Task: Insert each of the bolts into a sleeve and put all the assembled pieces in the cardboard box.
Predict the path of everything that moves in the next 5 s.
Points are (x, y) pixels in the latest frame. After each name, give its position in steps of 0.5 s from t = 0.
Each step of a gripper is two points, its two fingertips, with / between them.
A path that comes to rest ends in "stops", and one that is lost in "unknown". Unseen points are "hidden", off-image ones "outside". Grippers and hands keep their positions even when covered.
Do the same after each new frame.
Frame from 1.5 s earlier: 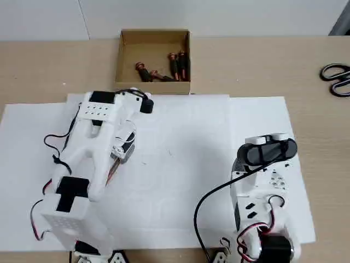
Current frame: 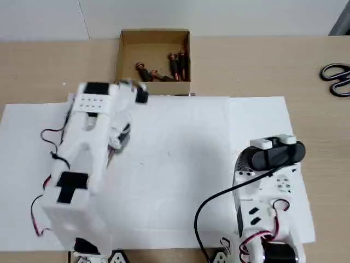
copper bolt: (113, 152) (112, 154) (112, 155) (114, 157) (126, 163) (138, 169) (145, 173) (148, 176) (149, 176) (146, 170) (139, 165)
black sleeve: hidden hidden hidden hidden hidden (159, 189) (159, 189) (160, 188) (162, 184) (161, 181) (160, 180)
left gripper: (110, 149)/(118, 152) (107, 149)/(116, 149) (104, 148)/(113, 146) (104, 149)/(113, 145) (116, 154)/(126, 151) (127, 160)/(138, 157) (135, 163)/(146, 161) (138, 166)/(150, 165) (140, 167)/(153, 168) (136, 162)/(149, 163) (130, 157)/(142, 158)
right gripper: (241, 153)/(250, 150) (216, 170)/(226, 165) (192, 186)/(201, 181) (170, 199)/(179, 192) (162, 196)/(172, 188) (154, 192)/(164, 185) (151, 191)/(161, 183) (151, 191)/(161, 182) (153, 186)/(163, 177) (152, 183)/(162, 173) (151, 181)/(162, 171)

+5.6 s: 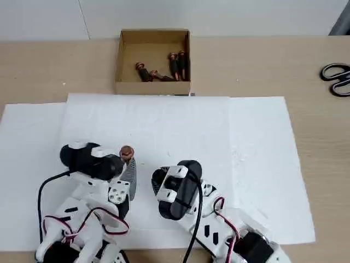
copper bolt: (128, 161) (119, 149) (118, 150) (124, 152) (130, 155) (136, 157) (138, 158) (141, 158) (145, 162) (155, 169) (161, 167)
black sleeve: (160, 178) (158, 180) (155, 176) (155, 176) (155, 175) (155, 175) (155, 173) (155, 170) (156, 169) (155, 169) (160, 166)
left gripper: (123, 157)/(133, 157) (109, 144)/(120, 142) (107, 145)/(116, 142) (113, 147)/(122, 144) (120, 149)/(128, 146) (126, 151)/(135, 148) (128, 152)/(137, 149) (131, 153)/(140, 150) (134, 154)/(146, 152) (139, 153)/(160, 156) (128, 148)/(155, 152)
right gripper: (153, 178)/(163, 168) (151, 180)/(161, 170) (148, 176)/(158, 166) (147, 176)/(157, 165) (146, 175)/(157, 165) (145, 174)/(156, 164) (144, 172)/(154, 162) (144, 169)/(153, 158) (146, 168)/(153, 156) (148, 167)/(154, 155) (151, 164)/(158, 152)

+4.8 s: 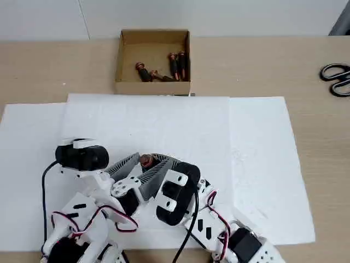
copper bolt: (156, 170) (168, 163) (193, 152) (213, 141) (220, 133) hidden hidden hidden hidden (173, 57) (173, 57)
black sleeve: (156, 169) (167, 161) (192, 151) (212, 140) (219, 132) hidden hidden hidden hidden (174, 62) (174, 62)
copper bolt with black sleeve: (145, 75) (145, 75) (145, 75) (145, 75) (145, 75) (145, 75) (145, 75) (144, 75) (139, 77) (134, 79) (134, 79)
copper bolt with black sleeve: (174, 67) (174, 67) (174, 67) (174, 67) (174, 67) (174, 67) (174, 67) hidden hidden (165, 68) (166, 68)
left gripper: (139, 153)/(170, 159) (112, 141)/(133, 142) (107, 142)/(119, 143) (104, 143)/(110, 143) stops
right gripper: (148, 167)/(153, 154) (156, 159)/(166, 148) (181, 150)/(193, 141) (201, 139)/(214, 132) (205, 105)/(218, 100) (190, 54)/(203, 50) (167, 38)/(180, 35) (157, 43)/(176, 37) (159, 43)/(188, 33) (179, 31)/(203, 23) (211, 25)/(228, 19)

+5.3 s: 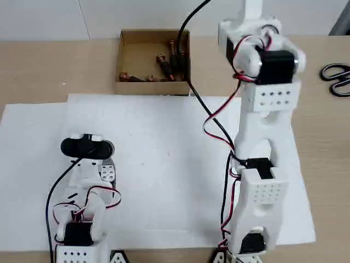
right gripper: (226, 28)/(241, 24) (255, 45)/(266, 41) (258, 87)/(268, 84) (249, 131)/(256, 129) (240, 149)/(246, 148) (236, 156)/(242, 155) (234, 161)/(240, 159) stops

